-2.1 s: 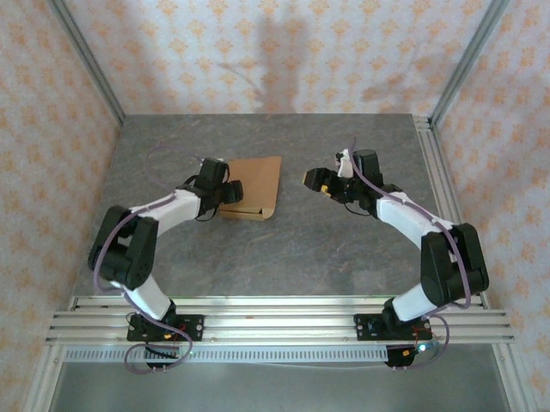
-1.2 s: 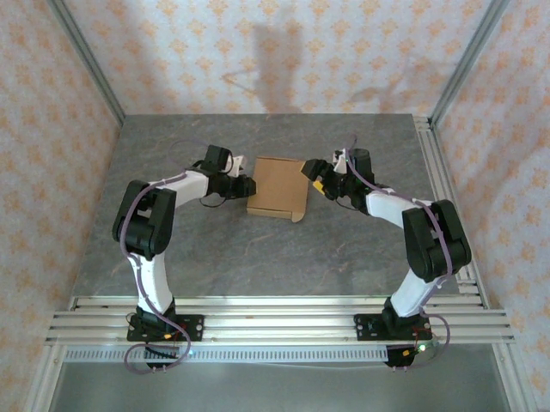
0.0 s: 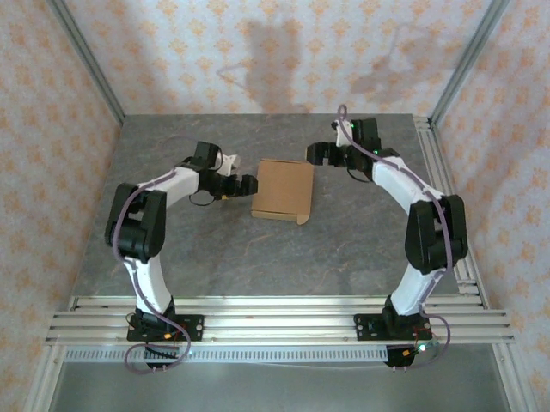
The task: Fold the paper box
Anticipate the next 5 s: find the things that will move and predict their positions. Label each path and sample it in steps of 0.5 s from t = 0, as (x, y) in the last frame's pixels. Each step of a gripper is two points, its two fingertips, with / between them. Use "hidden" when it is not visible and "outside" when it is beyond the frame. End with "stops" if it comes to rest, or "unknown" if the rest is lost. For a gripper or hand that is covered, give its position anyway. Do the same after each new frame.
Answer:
brown cardboard box: (283, 190) (287, 199) (291, 209) (295, 218) (299, 221) (300, 222) (302, 225) (299, 224) (295, 223) (296, 219) (297, 216)
robot's left gripper: (236, 193)/(257, 190) (196, 190)/(222, 184) (184, 205)/(210, 191) (218, 228)/(241, 215) (255, 225)/(270, 218) (261, 228)/(267, 224) (264, 227)/(265, 226) (259, 229)/(259, 229) (259, 228)/(259, 228) (260, 228)/(260, 228) (252, 232)/(262, 228)
robot's right gripper: (308, 155)/(329, 155) (282, 161)/(305, 153) (285, 167)/(297, 163) (319, 201)/(327, 200) (328, 201)/(336, 203) (329, 196)/(339, 198) (331, 189)/(342, 191) (320, 190)/(336, 193) (321, 176)/(337, 182) (309, 199)/(318, 201) (310, 198)/(316, 201)

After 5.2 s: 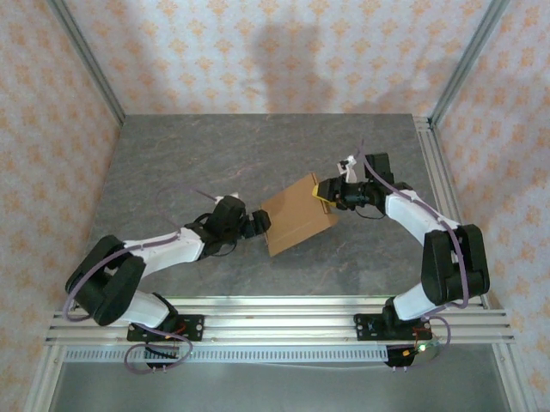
brown cardboard box: (297, 215) (311, 192) (320, 176) (322, 175) (323, 167) (321, 173) (321, 173) (322, 174) (314, 175) (302, 181) (290, 197)
robot's left gripper: (243, 228)/(266, 220) (238, 189)/(268, 194) (247, 173)/(276, 190) (274, 179)/(294, 202) (276, 182)/(295, 204) (279, 174)/(297, 196) (284, 170)/(297, 186) (290, 178)/(296, 187) (287, 181)/(292, 190) (272, 189)/(277, 199) (263, 205)/(268, 215)
robot's right gripper: (314, 193)/(320, 198) (333, 177)/(337, 183) (346, 164)/(349, 171) (347, 162)/(350, 171) (352, 157)/(355, 166) (349, 161)/(351, 170) (348, 163)/(350, 172) (348, 163)/(350, 172) (348, 154)/(354, 174) (356, 160)/(370, 173) (352, 171)/(371, 176)

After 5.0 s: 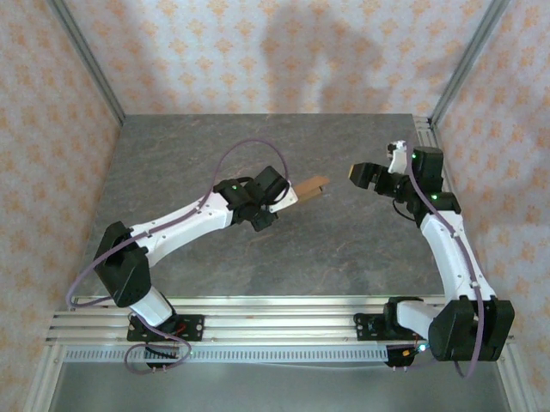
brown cardboard box: (290, 197) (283, 218) (279, 224) (279, 223) (280, 223) (280, 221) (282, 217) stops
robot's left gripper: (263, 205)/(268, 215) (260, 220)/(264, 230) (256, 223)/(260, 233) (256, 223)/(260, 233) (256, 221)/(261, 234) (255, 214)/(265, 235) (251, 218)/(263, 236) (255, 220)/(264, 234) (255, 218)/(265, 230) (257, 219)/(270, 233) (249, 197)/(274, 216)
robot's right gripper: (352, 171)/(371, 176) (332, 192)/(352, 184) (327, 207)/(334, 196) (319, 210)/(322, 204) (319, 206)/(319, 206) (320, 205)/(320, 205) (319, 202)/(320, 202) (320, 201)/(320, 200) (319, 198)/(319, 198) (316, 194)/(316, 194) (315, 192)/(315, 192)

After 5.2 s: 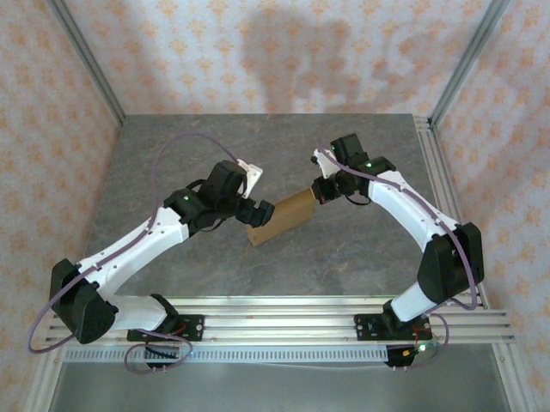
robot's left gripper: (241, 192)/(269, 208) (233, 206)/(256, 212) (244, 213)/(251, 215) (246, 213)/(251, 213) (244, 213)/(252, 214) (244, 214)/(252, 215) (245, 214)/(250, 214) (247, 214)/(248, 214) (247, 212)/(247, 212) (248, 212)/(248, 212) (250, 208)/(250, 208)

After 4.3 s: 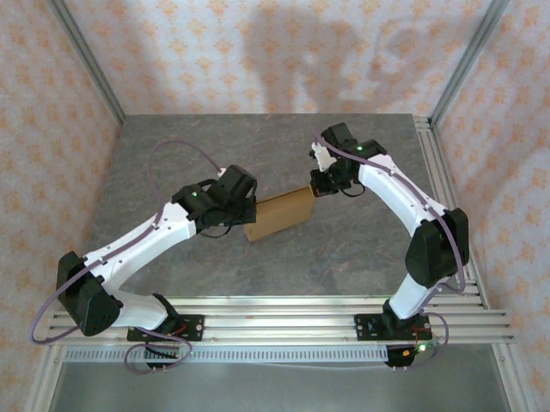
robot's left gripper: (247, 211)/(248, 211) (249, 212)/(250, 212) (251, 207)/(252, 207) (251, 210)/(252, 210) (251, 212)/(251, 212) (251, 212)/(252, 212) (253, 211)/(253, 211) (253, 211)/(253, 211) (251, 213)/(265, 210) (239, 203)/(260, 195) (246, 208)/(254, 205)
robot's right gripper: (316, 191)/(316, 191) (317, 190)/(317, 190) (317, 189)/(317, 189) (316, 188)/(317, 188) (316, 190)/(316, 190) (312, 191)/(319, 189) (303, 180)/(324, 174) (301, 181)/(320, 179) (300, 181)/(319, 180) (299, 182)/(317, 181) (299, 185)/(316, 184)

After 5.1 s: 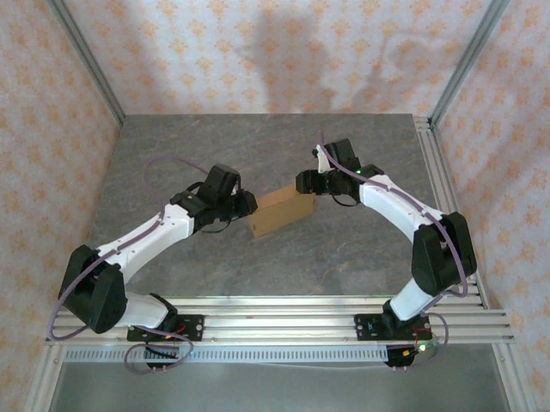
brown cardboard box: (282, 209) (282, 207) (283, 207) (285, 206) (285, 206) (278, 199) hidden (256, 184) stops
robot's left gripper: (247, 209)/(253, 206) (249, 206)/(251, 205) (250, 205)/(251, 205) (237, 189)/(266, 190) (273, 180)/(291, 203) (275, 192)/(280, 201) (257, 173)/(262, 183) (257, 177)/(269, 201) (215, 164)/(244, 175) (164, 196)/(196, 194) (166, 196)/(196, 194)
robot's right gripper: (299, 185)/(314, 185) (309, 183)/(311, 183) (309, 182)/(312, 182) (306, 174)/(324, 177) (326, 172)/(346, 177) (330, 173)/(350, 177) (330, 173)/(349, 178) (330, 173)/(350, 178) (343, 180)/(369, 185) (371, 193)/(400, 199) (372, 189)/(400, 196)

